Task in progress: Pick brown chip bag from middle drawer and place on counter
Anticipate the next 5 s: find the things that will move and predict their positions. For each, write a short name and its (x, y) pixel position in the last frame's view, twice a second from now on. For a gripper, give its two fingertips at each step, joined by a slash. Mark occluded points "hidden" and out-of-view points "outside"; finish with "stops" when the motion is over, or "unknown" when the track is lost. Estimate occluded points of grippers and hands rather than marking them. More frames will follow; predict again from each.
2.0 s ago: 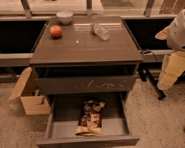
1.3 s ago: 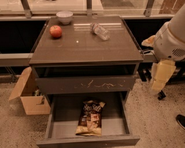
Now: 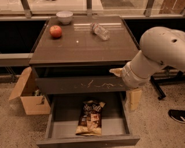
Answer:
robot gripper: (110, 71)/(132, 111) (99, 82)/(122, 118) (93, 90)/(118, 121) (92, 91)/(117, 122) (89, 95)/(114, 122) (87, 98)/(111, 122) (84, 101)/(108, 122) (83, 103)/(105, 122) (83, 106)/(104, 124) (84, 108)/(102, 124) (87, 111)/(100, 122)

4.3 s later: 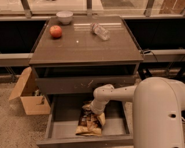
brown chip bag: (90, 118) (91, 118) (92, 118) (94, 115) (99, 114) (99, 110) (99, 100) (98, 90) (98, 79) (97, 63) (95, 52)
robot gripper: (82, 108)/(103, 125) (86, 110)/(101, 122) (89, 113)/(98, 120) (92, 113)/(97, 117) (98, 112)/(103, 116) (98, 109)/(104, 113) (97, 99)/(104, 104) (97, 91)/(104, 95) (97, 80)/(105, 84) (96, 65)/(105, 70) (94, 54)/(103, 59)

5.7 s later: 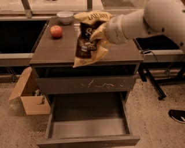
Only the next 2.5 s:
brown chip bag: (92, 38) (87, 34) (83, 30) (80, 30) (82, 36) (83, 39)
robot gripper: (90, 39)/(100, 44) (86, 33)/(95, 38) (82, 28)/(90, 32) (79, 25)/(86, 29) (78, 29)/(86, 34) (74, 17)/(94, 41)

